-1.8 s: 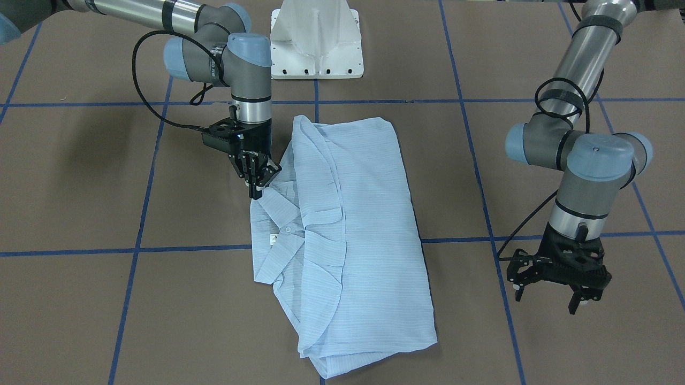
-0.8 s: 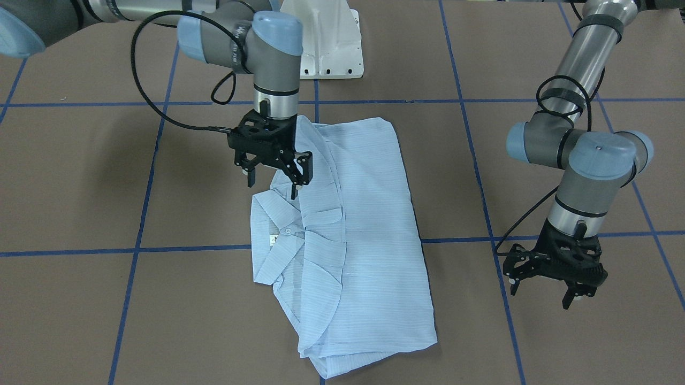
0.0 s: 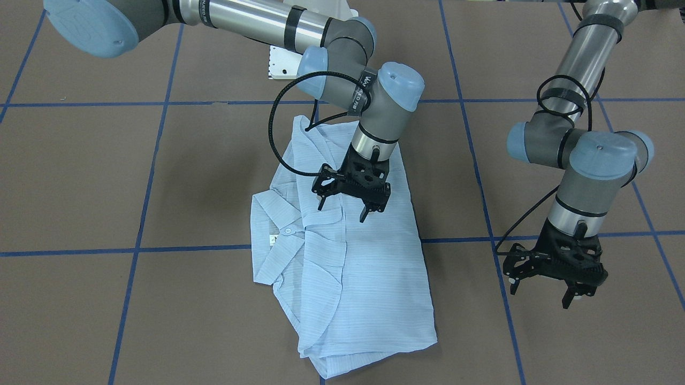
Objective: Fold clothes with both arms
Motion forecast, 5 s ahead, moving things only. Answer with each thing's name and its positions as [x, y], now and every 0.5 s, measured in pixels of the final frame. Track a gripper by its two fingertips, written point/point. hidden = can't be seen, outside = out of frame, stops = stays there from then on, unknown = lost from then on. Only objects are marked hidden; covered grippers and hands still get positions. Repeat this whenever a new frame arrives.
robot's left gripper: [562, 305]/[514, 292] [562, 305]/[514, 292] [562, 305]/[514, 292] [562, 305]/[514, 292] [564, 299]/[516, 285] [564, 296]/[517, 283] [560, 294]/[513, 280] [515, 257]/[473, 243] [438, 176]/[404, 163] [408, 134]/[376, 129] [399, 131]/[375, 130]
robot's right gripper: [359, 219]/[321, 208] [356, 216]/[320, 206] [349, 219]/[314, 210] [338, 222]/[303, 212] [317, 220]/[283, 210] [252, 219]/[216, 209] [203, 207]/[159, 201] [225, 190]/[180, 192] [232, 174]/[194, 175] [239, 168]/[202, 169] [241, 167]/[204, 168]

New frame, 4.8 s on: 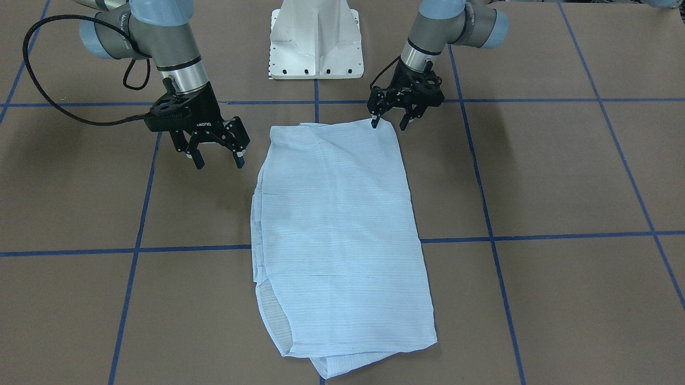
light blue shirt: [340, 244] [340, 244] [340, 244] [340, 244] [340, 244] [340, 244] [340, 244] [340, 244] [340, 244] [340, 242] [338, 225]
robot's left gripper: [402, 129]/[373, 126] [397, 132]/[375, 131] [388, 132]/[376, 131] [381, 130]/[381, 130] [379, 129]/[379, 129] [378, 129]/[378, 129] [378, 128]/[377, 128] [378, 128]/[377, 128] [377, 128]/[377, 128] [374, 124]/[374, 124] [368, 96]/[367, 96]
robot's right gripper: [241, 167]/[204, 168] [242, 166]/[205, 167] [244, 165]/[207, 166] [255, 160]/[221, 159] [286, 145]/[260, 134] [309, 139]/[285, 127] [313, 139]/[291, 126] [314, 140]/[294, 128] [309, 138]/[306, 136] [307, 139]/[307, 139] [292, 109]/[292, 109]

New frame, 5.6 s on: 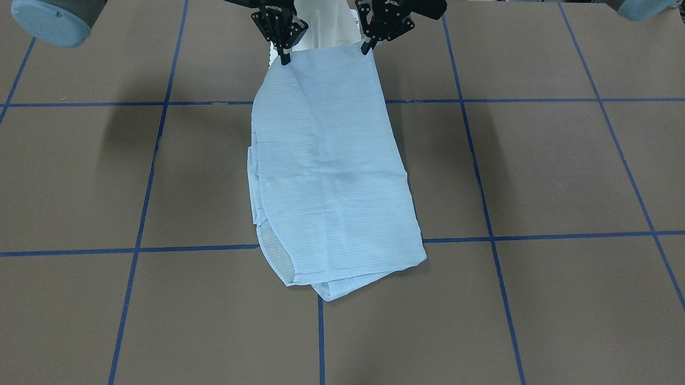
light blue shirt: [331, 176] [332, 198] [334, 220] [334, 226] stops
robot's left gripper: [365, 55]/[365, 55] [383, 105]/[383, 105] [410, 185]/[410, 185] [414, 236]/[413, 236] [416, 252]/[415, 252] [417, 255]/[417, 255] [431, 256]/[406, 255] [441, 254]/[401, 252] [444, 256]/[403, 254] stops
robot's right gripper: [285, 64]/[285, 64] [298, 99]/[298, 99] [315, 174]/[315, 174] [323, 234]/[323, 234] [322, 252]/[322, 252] [322, 257]/[322, 257] [336, 262]/[316, 254] [341, 255]/[304, 242] [323, 241]/[290, 232] [321, 230]/[292, 223] [311, 225]/[307, 224]

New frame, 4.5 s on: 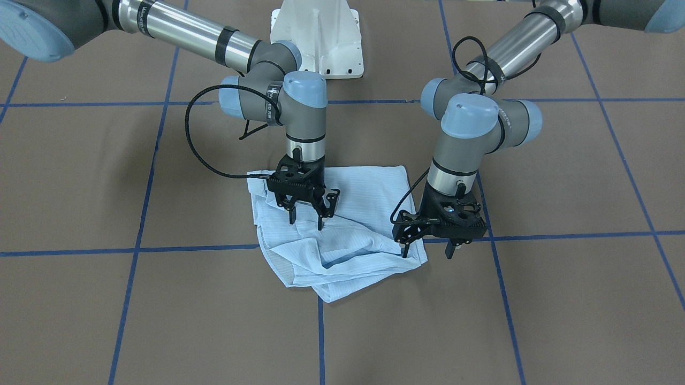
robot's left gripper: [446, 257]/[405, 255] [446, 257]/[405, 256] [446, 257]/[405, 255] [448, 256]/[407, 254] [449, 255]/[408, 253] [448, 254]/[407, 253] [449, 254]/[409, 253] [450, 254]/[409, 253] [450, 254]/[409, 252] [450, 254]/[409, 252] [455, 243]/[415, 238]
robot's right gripper: [321, 229]/[293, 223] [310, 225]/[308, 224] [303, 233]/[303, 233] [283, 256]/[283, 256] [297, 261]/[279, 257] [304, 228]/[264, 219] [291, 181]/[254, 177] [292, 180]/[257, 177] [293, 191]/[259, 188] [292, 183]/[257, 179] [269, 172]/[228, 169]

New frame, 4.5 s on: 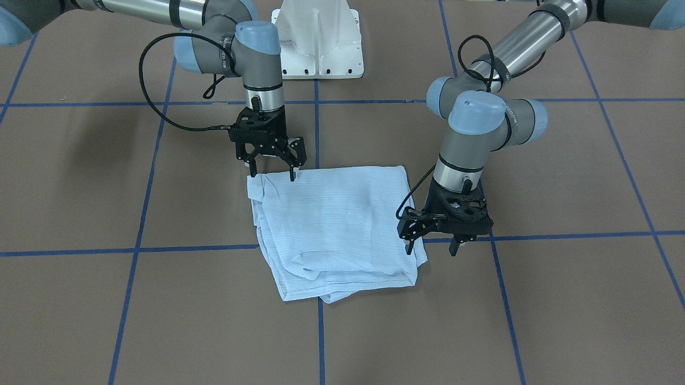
robot's left gripper: [450, 254]/[409, 252] [459, 241]/[418, 236] [566, 222]/[518, 208] outside/[664, 175] outside outside outside outside outside outside outside
robot's right gripper: [292, 181]/[256, 177] [265, 174]/[223, 171] [141, 205]/[87, 208] outside outside outside outside outside outside outside outside

